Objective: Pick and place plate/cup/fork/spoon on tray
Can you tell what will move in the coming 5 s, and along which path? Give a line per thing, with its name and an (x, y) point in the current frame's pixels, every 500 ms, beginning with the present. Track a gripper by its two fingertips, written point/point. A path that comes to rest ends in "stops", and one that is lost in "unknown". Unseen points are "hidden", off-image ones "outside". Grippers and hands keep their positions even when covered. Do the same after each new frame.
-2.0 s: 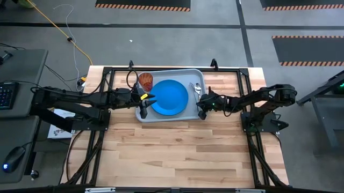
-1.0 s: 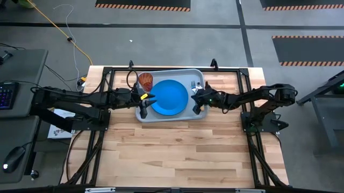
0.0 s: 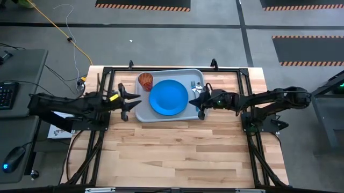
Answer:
robot's left gripper: (142, 96)/(142, 101) (137, 96)/(137, 101) (129, 95)/(129, 100) (128, 96)/(128, 101) (132, 102)/(132, 106) (135, 105)/(135, 105) stops
robot's right gripper: (189, 102)/(189, 102) (187, 98)/(187, 98) (187, 98)/(187, 98) (187, 98)/(187, 98) (187, 98)/(187, 98) (188, 100)/(188, 100) (207, 100)/(207, 100) (213, 105)/(213, 105) (214, 109)/(214, 109) stops

